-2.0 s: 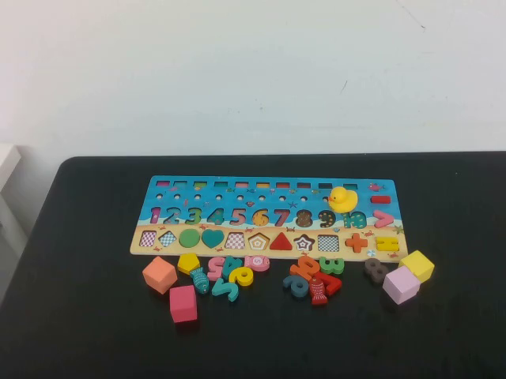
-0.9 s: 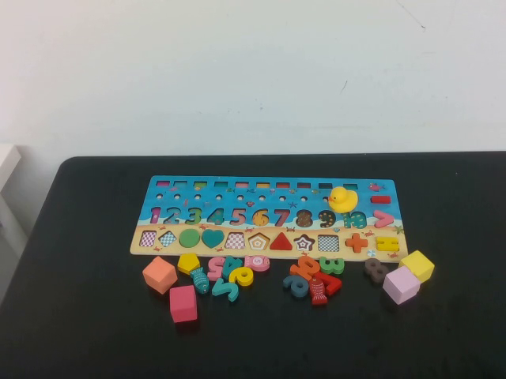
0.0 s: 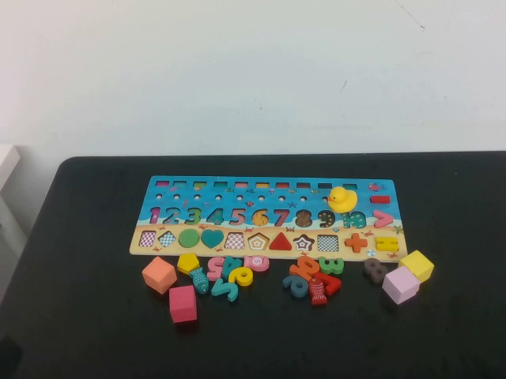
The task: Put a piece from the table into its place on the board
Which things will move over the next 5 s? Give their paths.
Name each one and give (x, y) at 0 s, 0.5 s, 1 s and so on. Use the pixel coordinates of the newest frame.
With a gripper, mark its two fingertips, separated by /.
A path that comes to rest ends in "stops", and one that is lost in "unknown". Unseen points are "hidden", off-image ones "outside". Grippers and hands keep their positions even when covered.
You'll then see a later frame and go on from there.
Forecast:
yellow pentagon piece: (188, 264) (188, 264) (188, 264) (188, 264) (188, 264) (188, 264) (188, 264) (188, 264) (188, 266) (188, 267) (204, 260)
teal fish piece: (200, 280) (200, 280) (200, 280) (200, 280) (200, 280) (200, 280) (200, 280) (200, 282) (200, 285) (201, 288) (201, 291)
robot's left gripper: (15, 335)/(15, 335) (56, 225)/(56, 225) (139, 185)/(139, 185) (188, 216)/(188, 216) (187, 245)/(212, 259) (177, 237)/(203, 246) (183, 256)/(208, 264) (186, 249)/(211, 256) (182, 254)/(205, 257) (186, 259)/(208, 262) (185, 258)/(203, 263)

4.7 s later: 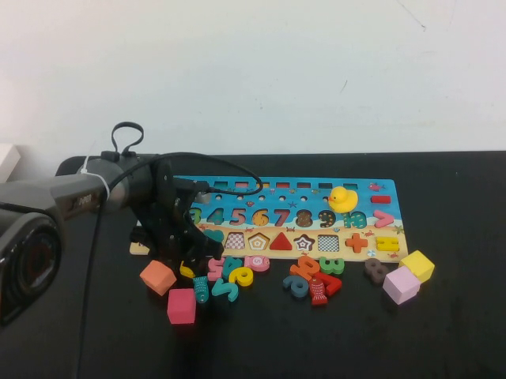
yellow pentagon piece: (188, 268) (214, 255) (240, 242) (260, 233) (260, 236) (260, 239) (260, 242) (260, 239) stops
robot's left gripper: (187, 264)/(205, 267) (193, 222)/(211, 227) (272, 218)/(289, 227) (262, 232)/(279, 239) (265, 234)/(282, 240) (259, 234)/(276, 238) (258, 241)/(279, 246) (248, 223)/(269, 230) (249, 222)/(270, 230) (257, 229)/(277, 234) (250, 237)/(270, 244)

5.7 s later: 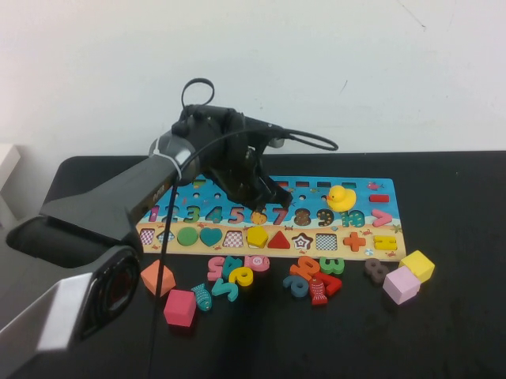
robot's left gripper: (268, 207)/(269, 207) (269, 223)/(269, 223) (257, 201)/(257, 201) (256, 119)/(256, 119) (170, 210)/(170, 210) (24, 357)/(24, 357) outside outside outside stops

